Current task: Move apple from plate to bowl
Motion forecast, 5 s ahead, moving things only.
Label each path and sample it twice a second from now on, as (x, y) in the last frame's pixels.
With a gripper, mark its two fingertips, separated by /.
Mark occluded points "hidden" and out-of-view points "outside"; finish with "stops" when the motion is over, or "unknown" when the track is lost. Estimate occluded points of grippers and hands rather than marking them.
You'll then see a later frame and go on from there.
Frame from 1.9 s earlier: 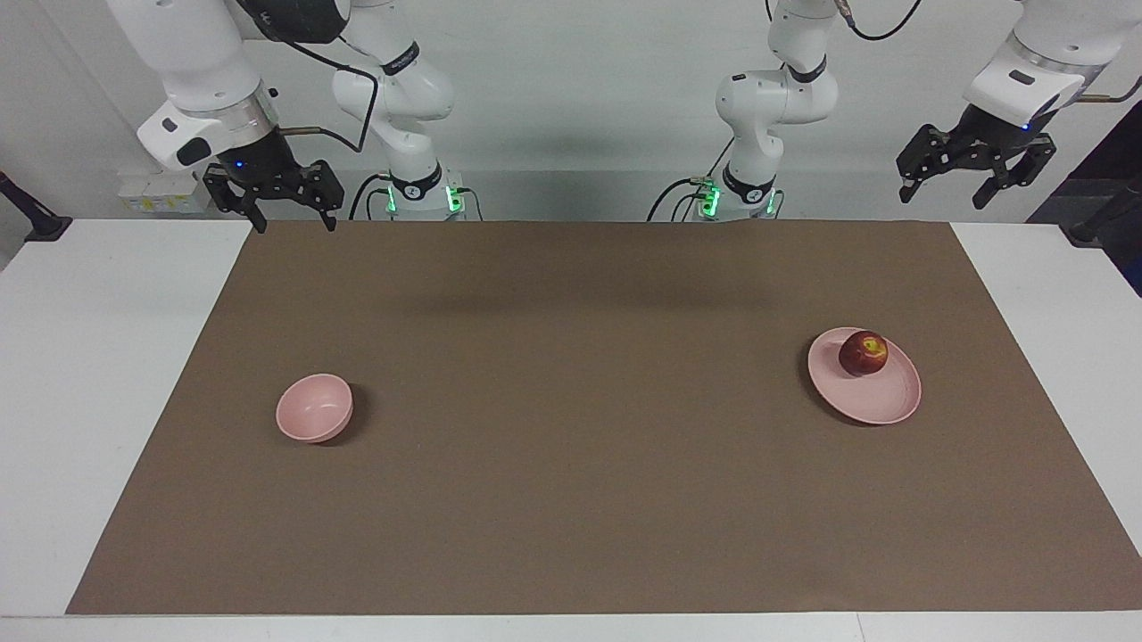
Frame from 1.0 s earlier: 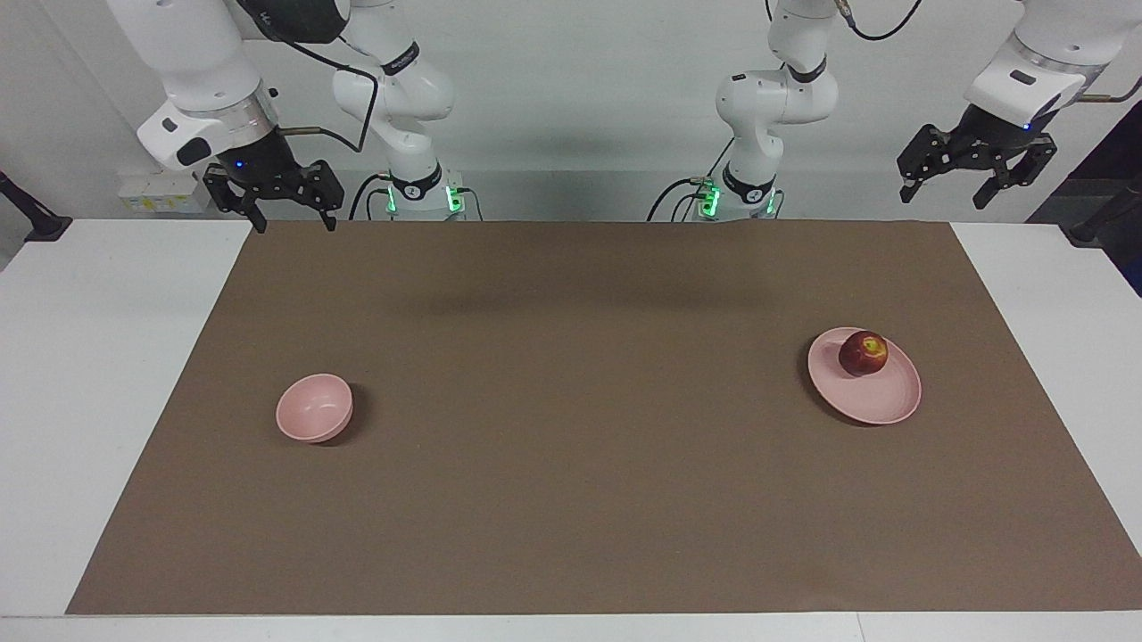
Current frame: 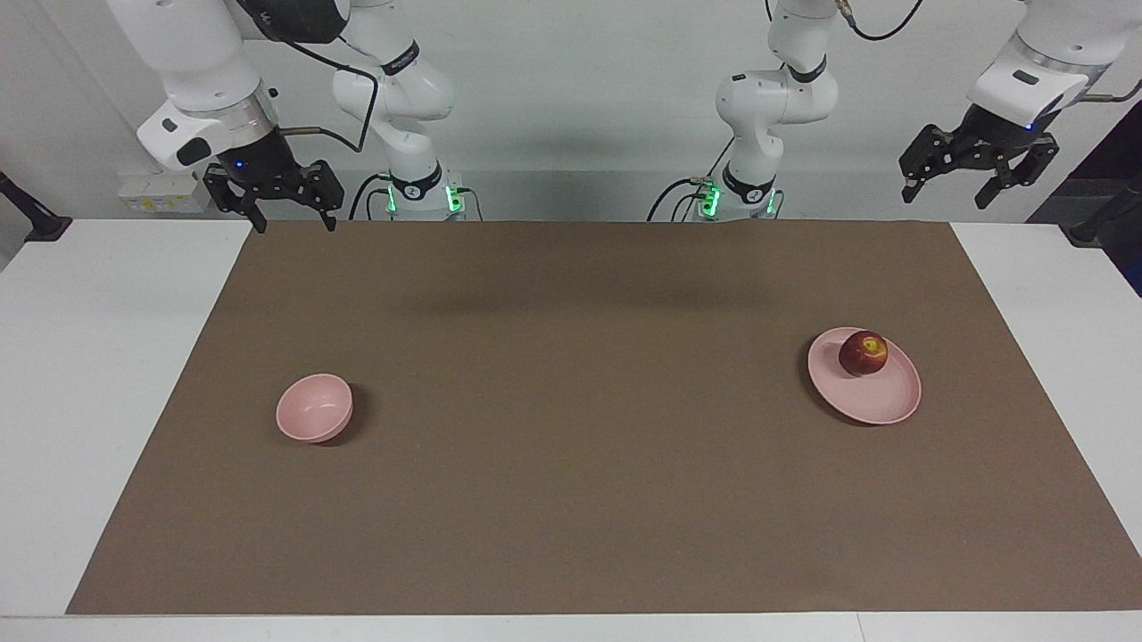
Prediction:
red apple: (864, 353) (864, 353) (864, 353) (864, 353) (864, 353) (864, 353) (864, 353) (870, 354) (834, 328) (758, 307) (686, 288)
robot's left gripper: (910, 198)/(979, 202) (914, 200)/(981, 204) (920, 241)/(983, 248) (890, 290)/(945, 297) (861, 320)/(915, 327) (845, 346)/(896, 353) (840, 352)/(889, 359) (847, 356)/(888, 362) (823, 326)/(866, 335) (736, 301)/(772, 314) (668, 277)/(698, 292)
robot's right gripper: (265, 227)/(330, 226) (265, 227)/(330, 226) (266, 227)/(330, 226) (266, 227)/(331, 226) (266, 227)/(331, 226) (266, 227)/(331, 226) (266, 227)/(331, 226) (266, 227)/(331, 226) (267, 232)/(332, 230) (314, 245)/(369, 250) (425, 263)/(458, 284)

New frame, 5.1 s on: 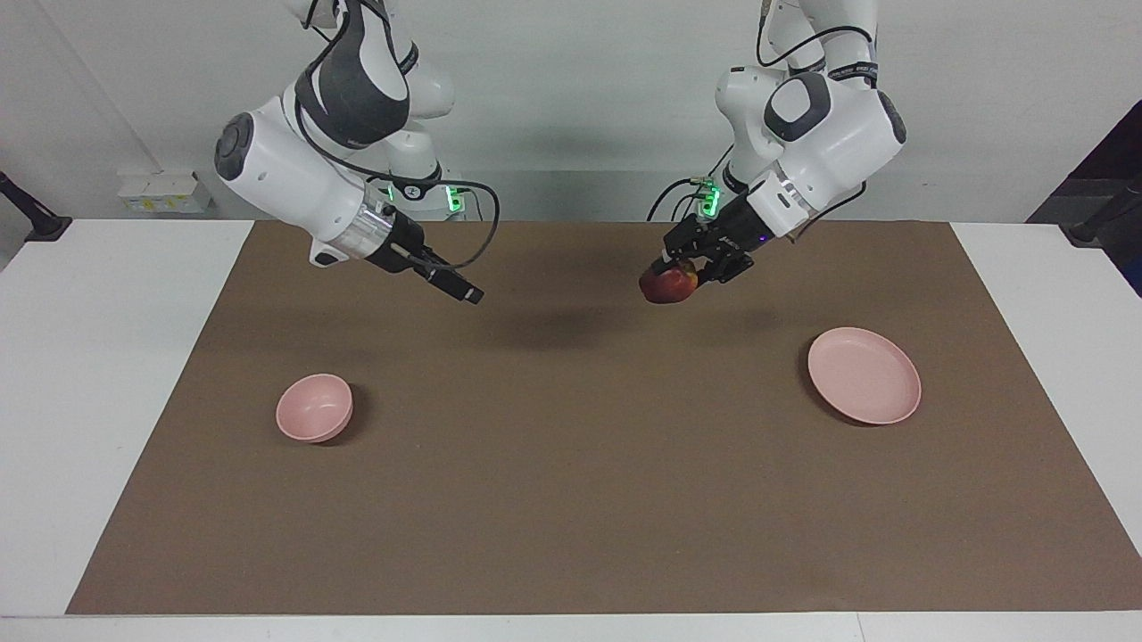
red apple: (667, 282) (652, 279) (643, 280) (641, 282) (636, 284) (630, 286) (625, 287) (625, 287) (614, 292) (565, 314) (473, 342)
robot's left gripper: (656, 272)/(684, 288) (643, 268)/(668, 285) (635, 269)/(659, 285) (634, 273)/(658, 289) (629, 274)/(653, 289) (619, 277)/(643, 292) (612, 281)/(637, 295) (613, 281)/(638, 295) (616, 273)/(649, 292) (662, 273)/(706, 288) (728, 290)/(779, 302)
robot's right gripper: (451, 273)/(479, 297) (527, 296)/(535, 333) (589, 288)/(586, 330) (610, 276)/(612, 317) (615, 272)/(618, 313) (618, 272)/(621, 312) (625, 272)/(629, 305) (626, 272)/(630, 305) (618, 278)/(623, 309) (575, 299)/(582, 328) (464, 336)/(480, 360)

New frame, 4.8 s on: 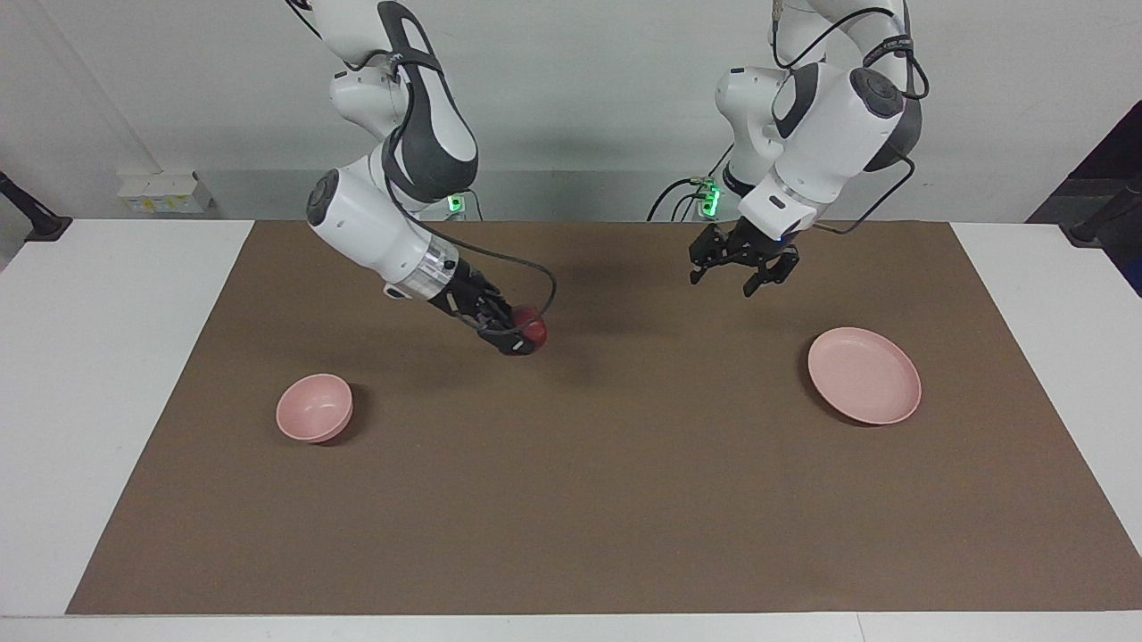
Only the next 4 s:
red apple: (521, 330) (409, 358) (296, 378) (305, 400) (311, 413) stops
robot's left gripper: (695, 282)/(744, 293) (774, 298)/(830, 308) (814, 279)/(875, 287) (859, 234)/(923, 243) (901, 211)/(969, 218) (911, 207)/(979, 214) stops
robot's right gripper: (519, 321)/(530, 347) (399, 352)/(425, 371) (287, 372)/(324, 386) (285, 391)/(322, 404) (297, 406)/(334, 418) (271, 373)/(320, 387) (258, 296)/(315, 306) (258, 240)/(316, 249) (268, 239)/(327, 244)

